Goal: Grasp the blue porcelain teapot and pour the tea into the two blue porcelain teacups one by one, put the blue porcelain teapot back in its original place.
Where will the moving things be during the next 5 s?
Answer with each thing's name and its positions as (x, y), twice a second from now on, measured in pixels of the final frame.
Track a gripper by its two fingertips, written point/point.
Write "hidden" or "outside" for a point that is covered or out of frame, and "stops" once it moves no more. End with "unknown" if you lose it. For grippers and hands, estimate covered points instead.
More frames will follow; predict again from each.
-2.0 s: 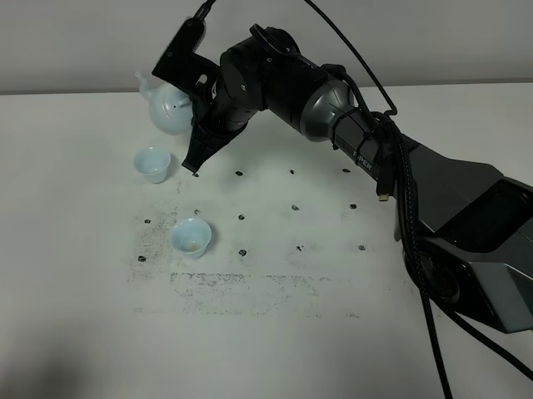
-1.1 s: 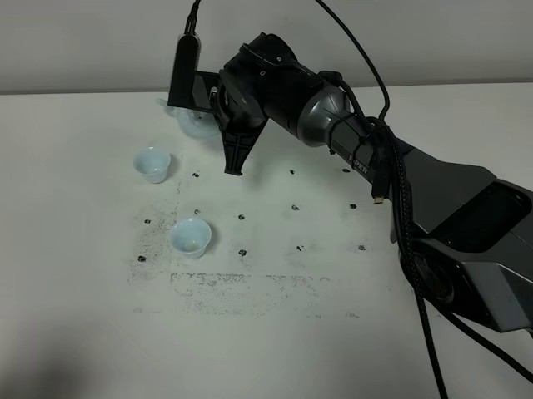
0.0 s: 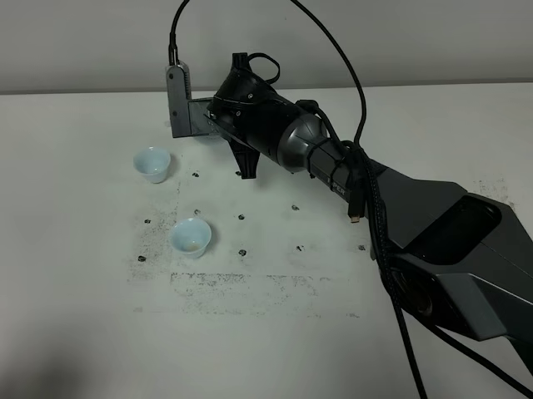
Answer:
pale blue porcelain teapot: (205, 120) (201, 120) (196, 121) (192, 121) (192, 124) (193, 127) (194, 123) (184, 127) (181, 119) (178, 114) (177, 112)
black robot gripper: (234, 116)/(232, 109) (230, 115)/(227, 108) (225, 114)/(222, 108) (221, 113)/(217, 107) (220, 114)/(216, 108) (220, 115)/(215, 110) (220, 111)/(215, 105) (209, 111)/(203, 106) (203, 101)/(197, 97) (199, 94)/(193, 90) (197, 91)/(191, 87)

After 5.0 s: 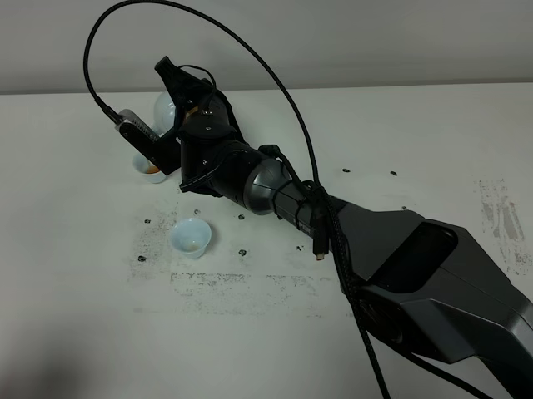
pale blue porcelain teapot: (177, 112) (177, 110) (177, 107) (176, 103) (176, 103) (176, 103) (176, 103) (176, 103) (180, 107) (197, 116) (218, 120)
black robot gripper: (197, 91)/(191, 87) (197, 89)/(191, 86) (197, 86)/(191, 83) (196, 83)/(190, 80) (196, 83)/(190, 80) (196, 83)/(190, 80) (196, 83)/(190, 80) (196, 83)/(190, 80) (203, 89)/(197, 85) (225, 109)/(221, 103) (245, 127)/(246, 120)

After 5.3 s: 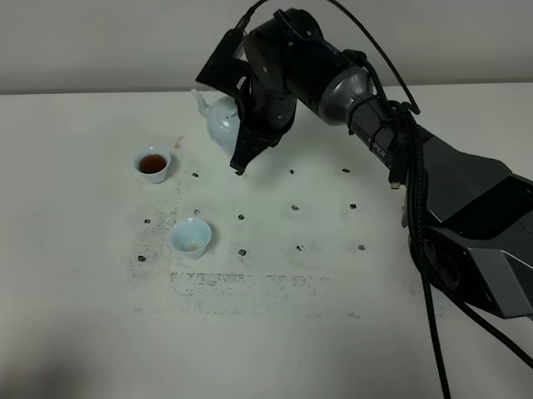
pale blue porcelain teapot: (231, 123) (232, 131) (230, 125) (243, 125) (292, 181) (306, 209) (277, 201) (260, 198) (259, 200) (258, 201) (252, 190)
black robot gripper: (258, 138)/(262, 131) (258, 147)/(262, 141) (256, 142)/(261, 136) (271, 142)/(275, 136) (321, 197)/(326, 191) (337, 222)/(341, 216) (310, 210)/(312, 204) (294, 202)/(295, 196) (294, 200)/(294, 194) (293, 201)/(293, 194) (288, 190)/(288, 184)

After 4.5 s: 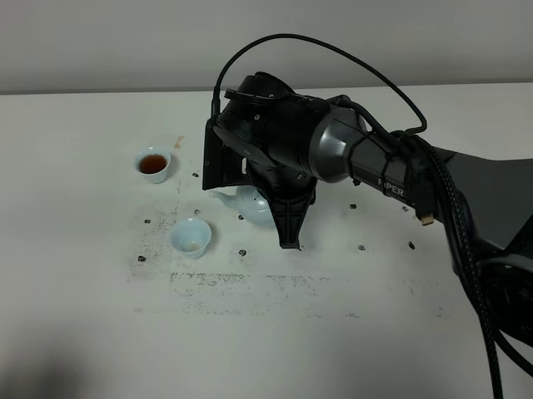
pale blue porcelain teapot: (258, 201) (253, 190) (257, 190) (262, 189) (264, 195) (250, 180) (236, 182) (235, 185) (233, 189) stops
black robot gripper: (293, 201)/(293, 195) (288, 190)/(288, 184) (292, 187)/(291, 180) (297, 184)/(295, 177) (298, 187)/(295, 180) (283, 171)/(280, 165) (270, 171)/(266, 164) (269, 173)/(265, 166) stops

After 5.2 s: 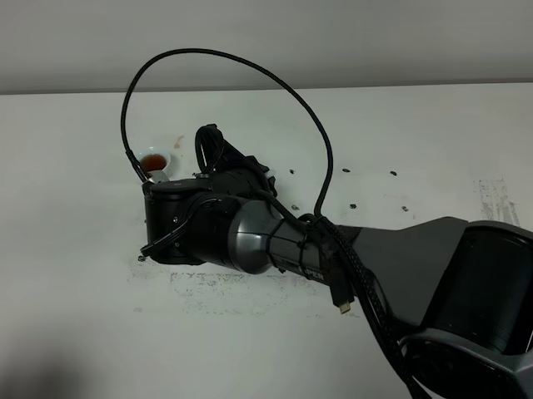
pale blue porcelain teapot: (235, 196) (250, 185) (238, 190) (234, 188) (231, 187) (227, 185) (234, 190) (237, 192) (234, 193) (234, 193) (238, 190)
black robot gripper: (270, 180)/(265, 172) (285, 169)/(280, 162) (273, 172)/(268, 165) (268, 170)/(263, 162) (263, 168)/(258, 160) (258, 166)/(253, 158) (265, 170)/(259, 163) (267, 173)/(261, 166) stops

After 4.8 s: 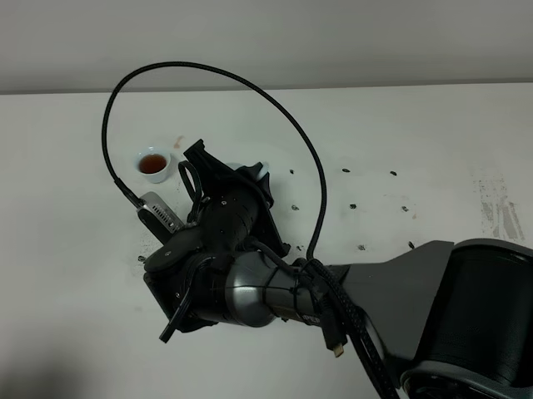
pale blue porcelain teapot: (237, 191) (238, 188) (236, 184) (234, 180) (234, 180) (234, 180) (234, 180) (233, 180) (236, 185) (245, 183) (263, 195)
black robot gripper: (265, 176)/(258, 170) (266, 176)/(260, 169) (265, 171)/(258, 165) (264, 169)/(257, 162) (264, 169)/(257, 162) (264, 169)/(257, 162) (264, 168)/(257, 162) (263, 168)/(257, 161) (266, 172)/(259, 165) (279, 166)/(273, 159) (300, 187)/(297, 180)

